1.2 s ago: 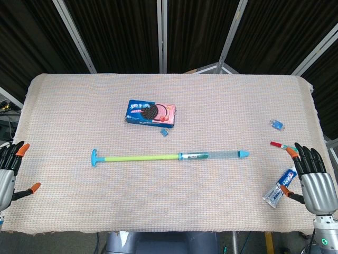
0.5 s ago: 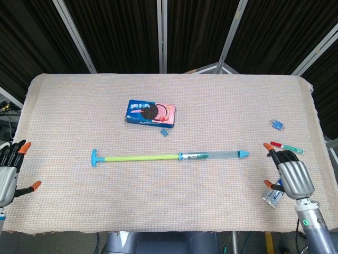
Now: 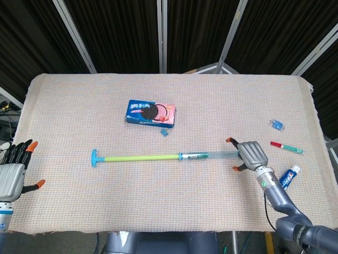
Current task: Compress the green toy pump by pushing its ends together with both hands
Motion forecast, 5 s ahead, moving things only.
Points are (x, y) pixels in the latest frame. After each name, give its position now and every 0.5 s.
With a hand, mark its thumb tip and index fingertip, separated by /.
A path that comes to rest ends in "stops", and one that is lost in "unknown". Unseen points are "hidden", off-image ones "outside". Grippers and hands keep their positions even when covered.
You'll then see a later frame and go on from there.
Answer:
left hand: (44, 181)/(36, 142) (45, 181)/(38, 143) (46, 181)/(39, 143) (54, 178)/(50, 141) (77, 170)/(78, 143) (96, 165)/(99, 152) (98, 164)/(100, 154) (100, 164)/(102, 155) (101, 163)/(103, 156) (106, 161)/(108, 153) (117, 161)/(119, 153)
right hand: (233, 168)/(227, 140) (227, 163)/(223, 145) (224, 161)/(222, 149) (222, 160)/(221, 151) (222, 160)/(221, 151) (223, 160)/(222, 151) (223, 160)/(222, 151) (224, 160)/(223, 151) (223, 160)/(222, 151) (218, 160)/(217, 151) (208, 161)/(206, 152)

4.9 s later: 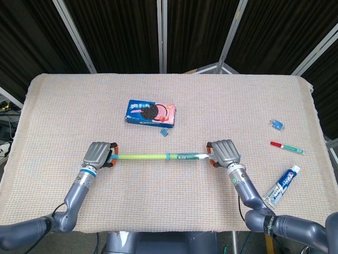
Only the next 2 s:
left hand: (115, 160)/(117, 152) (128, 161)/(130, 153) (130, 164)/(134, 147) (115, 162)/(118, 130) (95, 156)/(93, 121)
right hand: (211, 161)/(209, 152) (198, 162)/(195, 154) (197, 165)/(192, 147) (210, 164)/(202, 132) (227, 161)/(222, 125)

